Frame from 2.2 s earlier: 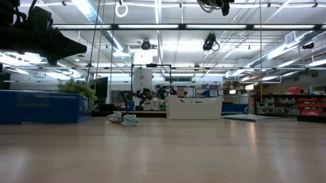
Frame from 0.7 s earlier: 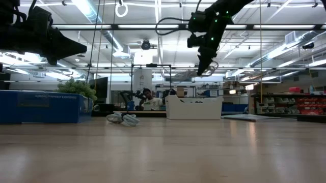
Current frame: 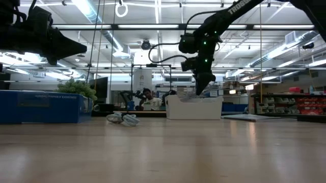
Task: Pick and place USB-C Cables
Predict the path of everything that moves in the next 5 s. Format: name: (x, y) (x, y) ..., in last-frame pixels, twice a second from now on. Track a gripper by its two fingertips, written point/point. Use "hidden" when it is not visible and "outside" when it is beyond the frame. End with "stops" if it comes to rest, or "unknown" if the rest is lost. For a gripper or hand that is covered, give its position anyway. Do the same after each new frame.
coiled white USB-C cable: (197, 94) (197, 96) (196, 97) (198, 99) (198, 99) (199, 103) hidden hidden hidden hidden hidden
right gripper: (197, 95)/(199, 95) (194, 100)/(196, 99) (191, 101)/(193, 100) (193, 98)/(195, 98) (182, 89)/(183, 89) (195, 104)/(197, 104) (189, 93)/(191, 93) (184, 82)/(185, 82) (170, 73)/(171, 73) (150, 59)/(152, 60) (130, 39)/(132, 40)

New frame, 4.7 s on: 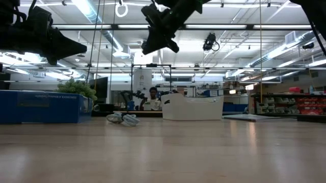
coiled white USB-C cable: (123, 119) (123, 119) (123, 119) (123, 119) (123, 119) (123, 119) (123, 119) (124, 118) (131, 88) (147, 53) (175, 58)
right gripper: (143, 53)/(145, 54) (126, 34)/(129, 36) (127, 38)/(132, 44) (121, 55)/(130, 65) (112, 75)/(126, 83) (109, 94)/(123, 100) (115, 113)/(125, 113) (121, 123)/(126, 121) (129, 91)/(132, 91) (146, 55)/(148, 55) (173, 60)/(175, 59)

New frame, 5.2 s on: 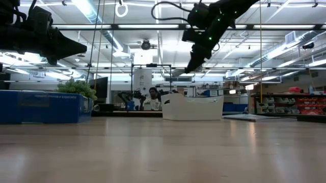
coiled white USB-C cable: (187, 71) (194, 91) (197, 100) (197, 101) hidden hidden hidden hidden hidden hidden hidden
right gripper: (185, 72)/(187, 72) (192, 92)/(194, 91) (195, 103)/(197, 102) (194, 104)/(196, 102) (196, 111)/(199, 109) (198, 110)/(200, 108) (182, 89)/(184, 88) (164, 50)/(166, 50) (156, 22)/(158, 24) outside outside

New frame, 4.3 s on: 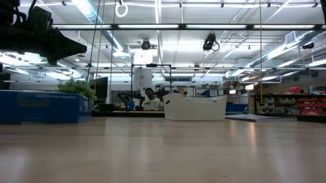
right gripper: outside outside outside outside outside outside outside outside (252, 18)/(252, 20) (249, 30)/(249, 32) (247, 43)/(247, 45)

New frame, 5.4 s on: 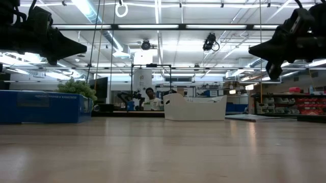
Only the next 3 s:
left gripper: (87, 48)/(87, 50) (87, 48)/(87, 50) (87, 48)/(87, 50) (85, 33)/(85, 36) (84, 23)/(84, 26) stops

